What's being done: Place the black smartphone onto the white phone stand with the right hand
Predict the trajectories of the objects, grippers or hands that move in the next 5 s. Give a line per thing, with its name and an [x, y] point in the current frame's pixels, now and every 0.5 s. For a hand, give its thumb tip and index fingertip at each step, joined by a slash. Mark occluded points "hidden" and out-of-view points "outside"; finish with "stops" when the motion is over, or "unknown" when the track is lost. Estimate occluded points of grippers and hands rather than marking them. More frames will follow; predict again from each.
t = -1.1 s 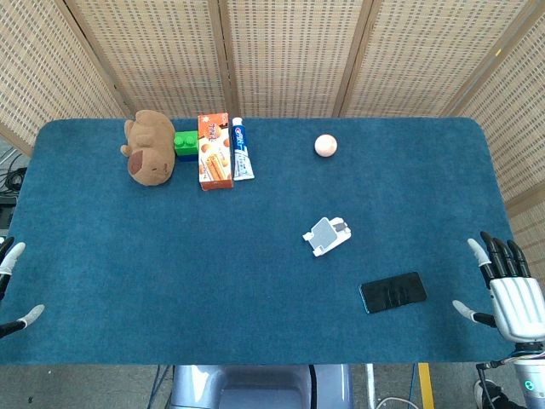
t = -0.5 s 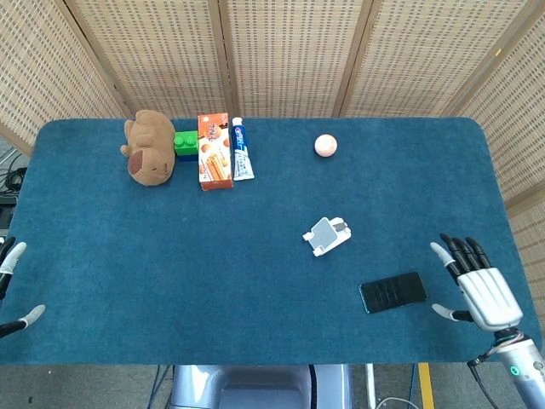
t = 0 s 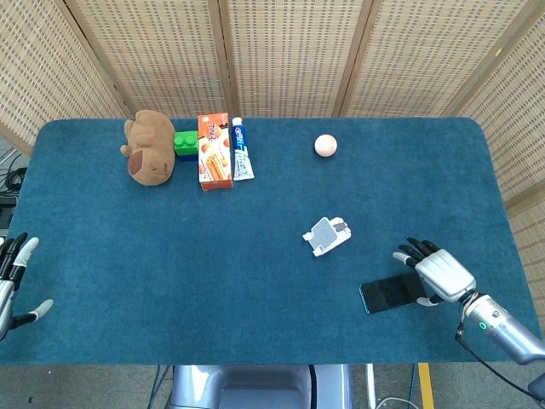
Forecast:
black smartphone: [393, 292] [393, 292] [392, 292] [391, 292] [390, 292] [386, 264] [369, 228] [353, 215] [339, 221] stops
left robot hand: [52, 301]/[37, 239] [56, 299]/[41, 237] [56, 298]/[43, 237] [56, 298]/[44, 237] [57, 299]/[44, 237] [57, 299]/[45, 237] [55, 300]/[41, 237] [49, 299]/[33, 235] [47, 298]/[32, 233] [47, 296]/[32, 231] [48, 293]/[32, 228]
right robot hand: [418, 300]/[394, 254] [411, 306]/[386, 269] [403, 307]/[379, 274] [401, 305]/[380, 275] [400, 307]/[379, 275] [394, 279]/[375, 248] [372, 242]/[355, 216] [352, 237]/[330, 211] [345, 241]/[313, 217] [351, 239]/[313, 217] [350, 236]/[313, 214]

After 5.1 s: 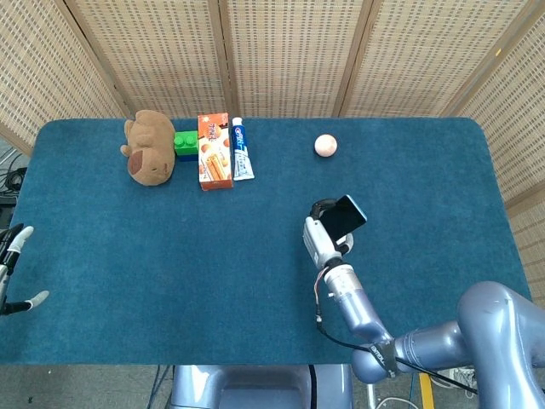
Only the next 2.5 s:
black smartphone: [337, 222] [328, 230] [324, 233] [325, 231] [328, 225] [328, 225]
right robot hand: [350, 235]/[313, 214] [342, 241]/[309, 222] [339, 244]/[307, 226] [335, 244]/[312, 228] [329, 241]/[327, 232] [332, 245]/[329, 233]

